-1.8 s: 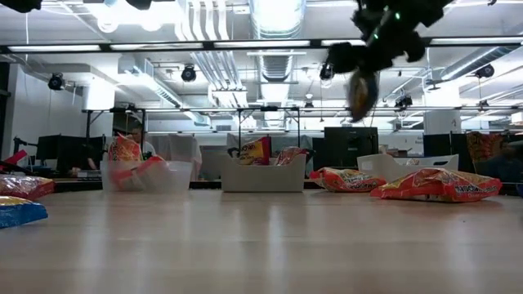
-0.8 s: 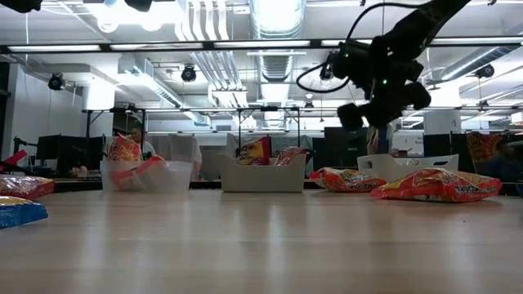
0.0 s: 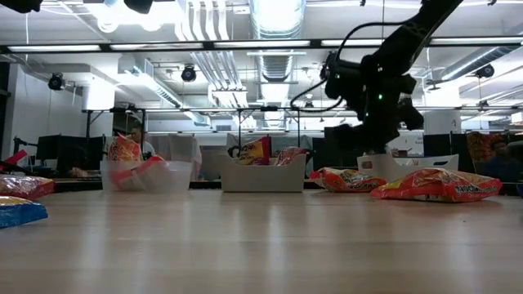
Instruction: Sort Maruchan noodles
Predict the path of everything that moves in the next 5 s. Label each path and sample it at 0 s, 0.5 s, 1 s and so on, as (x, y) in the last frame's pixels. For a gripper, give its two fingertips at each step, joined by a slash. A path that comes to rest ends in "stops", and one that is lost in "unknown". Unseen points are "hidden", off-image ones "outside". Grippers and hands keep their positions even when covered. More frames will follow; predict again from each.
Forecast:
orange Maruchan ramen packet: (347, 180) (347, 180) (347, 180) (347, 180) (347, 180) (345, 181) (311, 177) (257, 164) (231, 180) (227, 185) (227, 185)
robot's left gripper: outside outside outside outside outside outside outside outside (190, 1)/outside (196, 81)/(196, 78) (199, 123)/(205, 109)
robot's right gripper: (367, 151)/(373, 149) (354, 117)/(362, 117) (338, 133)/(345, 134) (328, 161)/(340, 161) (327, 176)/(337, 172) (332, 178)/(333, 178) (309, 177)/(309, 177) (230, 126)/(230, 126) (223, 130)/(231, 137) (253, 105)/(257, 111) (296, 75)/(294, 80)

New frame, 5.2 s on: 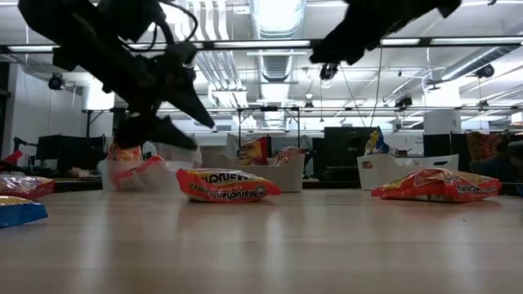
orange Maruchan ramen packet: (227, 185) (224, 186) (223, 186) (226, 186) (227, 185) (229, 185) (221, 163) (211, 131) (191, 104) (154, 111) (150, 131)
robot's left gripper: (196, 146)/(210, 127) (180, 179)/(203, 161) (164, 178)/(186, 164) (162, 182)/(185, 166) (164, 189)/(191, 173) (184, 199)/(204, 188) (195, 178)/(196, 178) (202, 103)/(202, 103) (181, 80)/(181, 80) (145, 92)/(145, 92) (146, 113)/(146, 113)
robot's right gripper: (313, 52)/(310, 59) (341, 36)/(337, 43) (341, 35)/(336, 43) (339, 33)/(335, 41) (338, 30)/(333, 37) (338, 30)/(333, 37) (330, 25)/(326, 32) (327, 32)/(324, 39) stops

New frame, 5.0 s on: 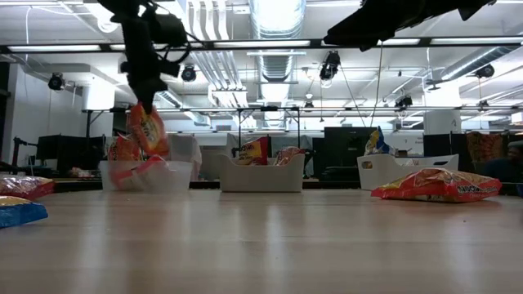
orange Maruchan ramen packet: (150, 131) (148, 149) (150, 157) (148, 158) (146, 157) (144, 155) stops
orange Maruchan ramen packet: (438, 185) (438, 185) (438, 185) (438, 185) (438, 185) (438, 185) (438, 185) (438, 185) (438, 185) (438, 185) (341, 189)
robot's left gripper: (146, 113)/(146, 113) (148, 134)/(148, 134) (150, 146)/(150, 146) (144, 147)/(144, 147) (143, 127)/(148, 132) (162, 133)/(168, 137) (155, 155)/(160, 158) (190, 105)/(193, 105) (182, 65)/(177, 63) (179, 68)/(175, 66) (178, 78)/(174, 76)
robot's right gripper: (327, 33)/(324, 39) (327, 33)/(324, 39) (327, 33)/(324, 39) (327, 34)/(324, 40) (327, 34)/(324, 40) (327, 34)/(324, 40) (327, 34)/(324, 40) (327, 62)/(327, 73) (433, 138)/(438, 140) (464, 179)/(464, 179) (282, 61)/(282, 61)

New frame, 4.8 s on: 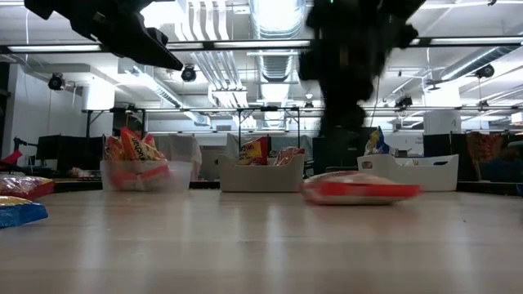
orange Maruchan ramen packet: (359, 189) (315, 189) (315, 189) (292, 189) (279, 189) (278, 182) (280, 171) (283, 160) (284, 149) stops
robot's left gripper: (180, 68)/(175, 65) (186, 92)/(182, 91) (200, 117)/(198, 116) (217, 141)/(216, 137) (210, 163)/(212, 156) (224, 189)/(224, 186) (231, 185)/(231, 185) (250, 128)/(250, 128) (266, 106)/(266, 106) (274, 97)/(274, 97) (273, 96)/(273, 96)
robot's right gripper: (319, 141)/(319, 141) (291, 86)/(291, 86) (350, 182)/(350, 182) (333, 218)/(333, 218) (330, 233)/(330, 233) (323, 226)/(323, 226) (310, 165)/(310, 165) (331, 115)/(329, 120) (314, 95)/(309, 106) (282, 117)/(273, 123) (271, 148)/(267, 149)

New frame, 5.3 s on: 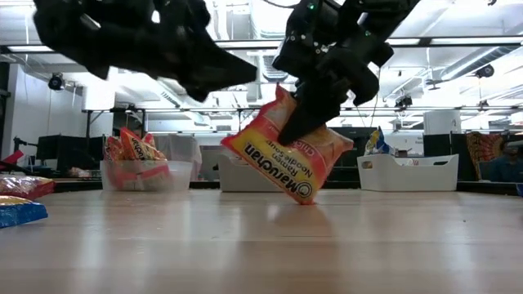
orange Maruchan ramen packet: (287, 146) (270, 135) (270, 134) (233, 126) (195, 118) (165, 114) (167, 129) (169, 144) stops
robot's left gripper: (256, 76)/(255, 72) (237, 80)/(234, 64) (251, 128)/(251, 117) (250, 123)/(250, 122) (210, 107)/(211, 106) (156, 105)/(158, 105) (164, 127)/(166, 127) (160, 135)/(166, 135) (158, 102)/(168, 101) (189, 40)/(195, 33) (190, 42)/(197, 35)
robot's right gripper: (279, 141)/(278, 142) (259, 122)/(258, 122) (259, 122)/(258, 122) (258, 120)/(256, 122) (278, 79)/(279, 84) (292, 84)/(295, 87) (292, 89)/(295, 91) stops

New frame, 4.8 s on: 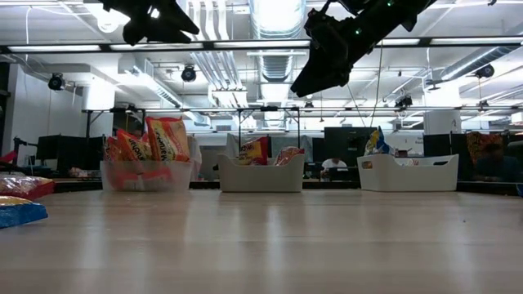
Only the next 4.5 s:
dark red Maruchan ramen packet: (20, 187) (20, 187) (20, 187) (20, 187) (20, 187) (20, 187) (20, 187) (29, 190) (50, 191) (71, 192)
robot's left gripper: (189, 41)/(196, 33) (191, 43)/(198, 35) (191, 43)/(197, 36) (193, 51)/(196, 41) (101, 142)/(100, 136) (19, 164)/(17, 169) (2, 160)/outside (13, 181)/(11, 184) (127, 141)/(125, 141) (79, 171)/(76, 172)
robot's right gripper: (292, 90)/(297, 95) (292, 90)/(297, 95) (292, 90)/(297, 95) (273, 67)/(280, 78) (352, 113)/(359, 132) (389, 124)/(397, 140) (357, 112)/(365, 132) (339, 104)/(347, 125) (320, 113)/(328, 127) (302, 86)/(303, 103)

